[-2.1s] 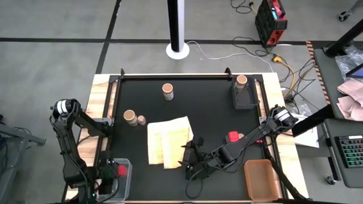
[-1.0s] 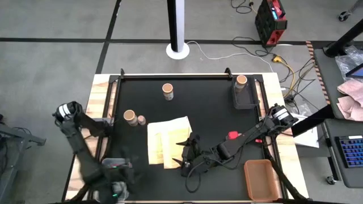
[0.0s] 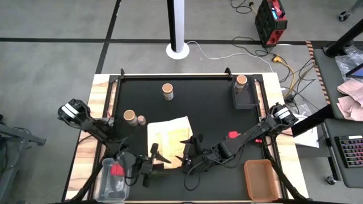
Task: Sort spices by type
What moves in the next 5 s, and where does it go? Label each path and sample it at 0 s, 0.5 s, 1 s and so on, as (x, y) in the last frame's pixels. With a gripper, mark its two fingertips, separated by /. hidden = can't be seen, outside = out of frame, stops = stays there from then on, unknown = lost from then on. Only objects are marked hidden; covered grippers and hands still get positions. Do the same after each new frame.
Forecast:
left gripper: (171, 163)/(167, 175) (170, 163)/(166, 175) (169, 164)/(166, 175) (169, 164)/(166, 175) (169, 164)/(166, 175) (169, 163)/(166, 175) (169, 163)/(166, 175) (163, 156)/(159, 168) (158, 145)/(156, 156) (159, 126)/(158, 138) (152, 112)/(156, 126)
right gripper: (179, 142)/(175, 156) (180, 141)/(175, 154) (180, 139)/(175, 153) (180, 139)/(175, 152) (180, 139)/(175, 152) (180, 138)/(175, 151) (180, 138)/(175, 151) (185, 143)/(180, 155) (196, 136)/(191, 148) (229, 123)/(224, 135) (234, 126)/(229, 138)

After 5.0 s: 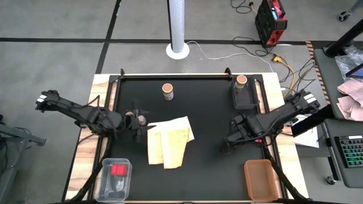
right gripper: (234, 126)/(229, 138) (239, 127)/(234, 140) (238, 128)/(233, 141) (238, 130)/(233, 142) (237, 131)/(234, 141) (237, 133)/(234, 141) (238, 132)/(234, 140) (238, 140)/(234, 148) (252, 160)/(248, 167) (253, 167)/(249, 174) (253, 166)/(248, 174)

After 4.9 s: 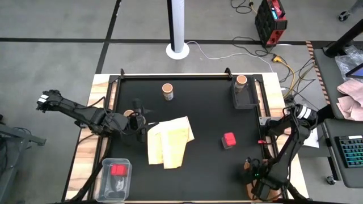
left gripper: (155, 111)/(159, 123) (156, 111)/(159, 123) (156, 111)/(159, 123) (160, 112)/(163, 124) (164, 112)/(168, 124) (163, 113)/(167, 124) (164, 120)/(166, 132) (166, 128)/(166, 140) (165, 135)/(164, 147) (162, 141)/(162, 154) (163, 148)/(162, 161)
right gripper: (254, 167)/(249, 175) (250, 163)/(246, 172) (247, 158)/(243, 169) (225, 133)/(218, 144) (222, 125)/(215, 134) (227, 131)/(219, 143) (227, 131)/(220, 143) (227, 131)/(221, 144) (226, 131)/(221, 144) stops

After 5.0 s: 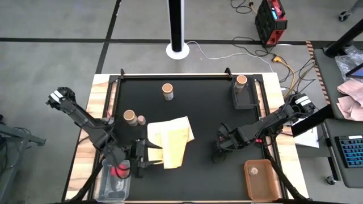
red-lidded spice container: (225, 138) (203, 143) (187, 150) (181, 151) (180, 151) (181, 152) (181, 151) (182, 153) (181, 156) stops
left gripper: (163, 148)/(162, 161) (170, 152)/(170, 165) (175, 146)/(176, 159) (180, 144)/(180, 159) (181, 145)/(181, 159) (181, 146)/(181, 158) (181, 146)/(180, 158) (180, 147)/(179, 159) (181, 150)/(179, 162) (181, 151)/(178, 164) (182, 151)/(179, 167)
right gripper: (223, 131)/(220, 144) (204, 137)/(201, 150) (188, 143)/(187, 156) (185, 145)/(183, 157) (184, 145)/(182, 158) (184, 144)/(182, 158) (185, 142)/(183, 161) (194, 143)/(190, 161) (193, 147)/(189, 164) (187, 149)/(184, 167) (184, 150)/(182, 167)

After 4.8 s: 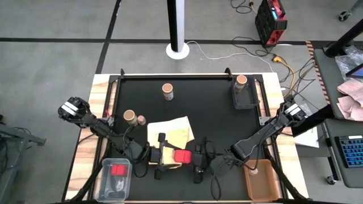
red-lidded spice container: (181, 156) (185, 161) (188, 165) (188, 165) (181, 169) (153, 183) (153, 186) (152, 189) (153, 189) (156, 187) (156, 186)
left gripper: (181, 150)/(179, 165) (183, 154)/(179, 170) (184, 158)/(179, 175) (187, 159)/(183, 173) (180, 163)/(178, 176) (153, 176)/(151, 190) (151, 179)/(150, 193) (150, 182)/(149, 196) (150, 182)/(149, 196) (151, 180)/(151, 195) (151, 178)/(152, 196)
right gripper: (183, 148)/(181, 166) (186, 153)/(184, 169) (189, 158)/(187, 172) (189, 158)/(187, 172) (188, 159)/(185, 176) (185, 164)/(180, 183) (175, 171)/(171, 190) (166, 179)/(162, 198) (161, 181)/(158, 198) (159, 180)/(157, 195) (159, 179)/(157, 193)

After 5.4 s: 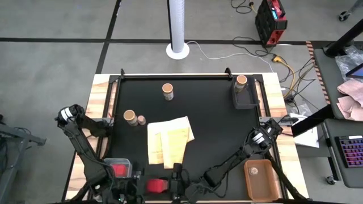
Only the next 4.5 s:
red-lidded spice container: (157, 185) (158, 186) (147, 192) (116, 188) (116, 182) (117, 182) stops
left gripper: (152, 177)/(155, 197) (159, 178)/(159, 193) (148, 185)/(147, 198) (119, 181)/(118, 195) (118, 176)/(116, 189) (120, 176)/(118, 189) (125, 175)/(122, 189) stops

